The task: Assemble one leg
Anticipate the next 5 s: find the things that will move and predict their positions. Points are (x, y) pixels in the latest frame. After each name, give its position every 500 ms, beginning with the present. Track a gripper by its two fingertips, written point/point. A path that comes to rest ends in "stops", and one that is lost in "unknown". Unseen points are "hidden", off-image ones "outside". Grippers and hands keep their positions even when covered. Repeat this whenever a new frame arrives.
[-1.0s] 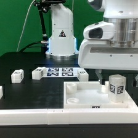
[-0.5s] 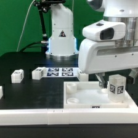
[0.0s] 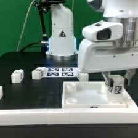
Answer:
gripper: (112, 86)/(123, 85) (112, 85)/(123, 87) (111, 85)/(121, 88) (112, 85)/(119, 89) (109, 83)/(129, 90) (107, 85)/(133, 87) (106, 87)/(131, 85) (110, 87)/(125, 85) (111, 87)/(123, 86) (111, 86)/(122, 87) (112, 85)/(119, 88)

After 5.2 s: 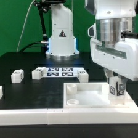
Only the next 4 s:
white table leg with tags: (117, 91) (117, 91) (118, 91) (118, 91) (117, 92) (114, 92) (110, 92) (106, 92) (102, 92)
white square tabletop: (94, 97) (94, 97) (94, 97) (94, 97) (94, 97) (92, 96) (89, 96) (87, 96) (85, 96)
gripper: (113, 85)/(119, 88) (107, 84)/(125, 90) (104, 86)/(129, 89) (103, 88)/(129, 87) (107, 88)/(124, 86) (110, 88)/(121, 87) (107, 87)/(119, 88) (98, 86)/(108, 89) (93, 84)/(113, 91)

